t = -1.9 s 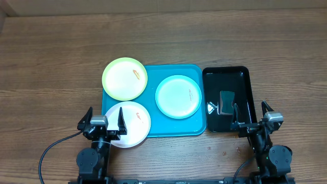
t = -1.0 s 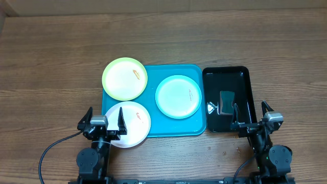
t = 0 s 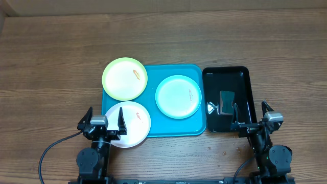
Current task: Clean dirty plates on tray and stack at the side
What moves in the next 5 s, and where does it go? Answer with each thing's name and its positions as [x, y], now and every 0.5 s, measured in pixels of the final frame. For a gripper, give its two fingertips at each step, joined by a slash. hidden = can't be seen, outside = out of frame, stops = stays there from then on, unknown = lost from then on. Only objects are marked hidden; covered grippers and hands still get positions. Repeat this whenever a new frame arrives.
robot's left gripper: [93, 108]/[120, 108] [93, 108]/[120, 108] [100, 108]/[123, 107] [108, 109]/[130, 112] [112, 99]/[136, 93] [137, 94]/[137, 94] [134, 96]/[134, 96] [131, 95]/[132, 95] [136, 97]/[136, 97] [141, 94]/[141, 94] [137, 98]/[151, 99]
robot's right gripper: [235, 105]/[261, 102] [235, 105]/[261, 102] [235, 105]/[261, 102] [235, 105]/[261, 102] [235, 105]/[261, 102] [235, 105]/[261, 102] [235, 105]/[261, 102] [235, 105]/[261, 102] [235, 105]/[261, 102] [234, 106]/[258, 105] [245, 98]/[273, 100]

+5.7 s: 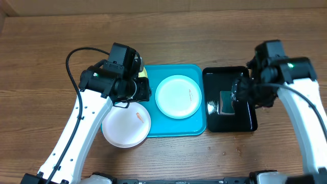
robot's left gripper: [140, 94]/[151, 93] [142, 93]/[152, 92] [149, 94]/[158, 93] [153, 95]/[159, 95] [155, 96]/[160, 96] stops
robot's right gripper: [231, 97]/[252, 101] [229, 96]/[242, 98] [225, 100]/[237, 102] [226, 98]/[238, 100] [225, 101]/[238, 103] [225, 101]/[237, 103] [224, 102]/[236, 104] [223, 102]/[234, 104] [223, 104]/[233, 105] stops

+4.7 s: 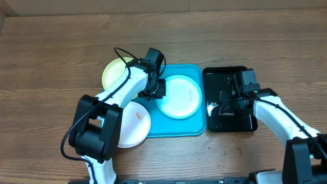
light blue plate: [178, 97] [178, 97] [178, 97] [178, 97] [178, 98] [178, 98] [178, 99] [177, 101] [174, 100] [171, 101] [170, 101]
robot's left gripper: [156, 97]/[161, 96] [155, 96]/[161, 96] [155, 96]/[161, 96] [155, 97]/[159, 97] [155, 100]/[157, 99] [156, 98]/[157, 98] [155, 101]/[155, 101] [154, 101]/[154, 101] [152, 102]/[152, 102] [148, 103]/[148, 103] [147, 103]/[148, 103]
robot's right gripper: [221, 104]/[232, 104] [222, 105]/[232, 105] [226, 104]/[228, 105] [226, 104]/[228, 105] [226, 104]/[228, 104] [226, 104]/[228, 104] [229, 108]/[229, 108] [229, 102]/[229, 102] [230, 102]/[230, 102] [228, 101]/[228, 101] [220, 99]/[235, 100]

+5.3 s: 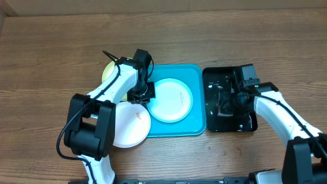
green sponge: [225, 104] [226, 102] [227, 99] [228, 97] [229, 94] [229, 95] [225, 97] [224, 93] [200, 87] [190, 93] [188, 93]
robot's right gripper: [220, 104]/[231, 104] [220, 103]/[231, 104] [224, 106]/[227, 107] [228, 97]/[228, 97] [229, 95]/[229, 95] [229, 96]/[229, 96] [223, 99]/[224, 99] [225, 96]/[225, 96] [199, 86]/[199, 86] [189, 95]/[189, 95] [188, 92]/[188, 92]

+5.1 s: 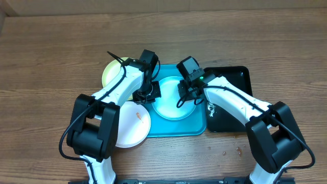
light blue plate: [175, 98] [173, 98] [173, 99] [173, 99] [173, 99] [173, 98] [174, 98] [174, 98] [175, 98] [174, 94] [173, 90]
green sponge: [188, 93] [183, 95] [174, 101] [180, 101] [208, 92] [220, 97] [232, 102] stops
robot's left gripper: [152, 102]/[152, 102] [152, 102]/[152, 102] [151, 102]/[151, 102] [151, 102]/[151, 102] [151, 102]/[151, 102] [151, 101]/[152, 101] [149, 102]/[153, 101] [151, 103]/[156, 102] [152, 103]/[154, 103] [154, 102]/[154, 102] [150, 88]/[150, 88]
robot's right gripper: [188, 93]/[188, 93] [186, 96]/[186, 96] [171, 106]/[171, 106] [172, 94]/[172, 94] [223, 95]/[223, 95] [233, 103]/[233, 103] [227, 101]/[241, 103] [248, 84]/[268, 92] [256, 83]/[279, 95] stops

